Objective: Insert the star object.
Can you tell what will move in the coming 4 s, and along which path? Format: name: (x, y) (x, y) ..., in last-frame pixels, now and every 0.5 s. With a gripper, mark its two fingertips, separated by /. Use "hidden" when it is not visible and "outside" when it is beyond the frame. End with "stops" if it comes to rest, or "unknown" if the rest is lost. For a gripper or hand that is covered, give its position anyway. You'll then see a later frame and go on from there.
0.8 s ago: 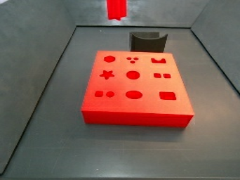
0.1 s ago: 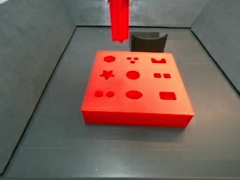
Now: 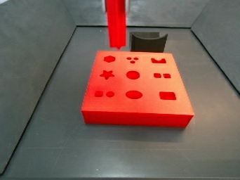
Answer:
red star peg: (117, 23) (113, 36) (110, 48) (107, 54) (106, 57) (107, 58) (109, 62) (111, 67) (112, 70)
gripper: (126, 12)/(106, 12) (120, 35)/(104, 33) (118, 43)/(102, 40) (115, 49)/(100, 46) (114, 53)/(99, 49) (115, 53)/(100, 49) (114, 56)/(100, 52) (119, 66)/(105, 62) (119, 70)/(105, 66)

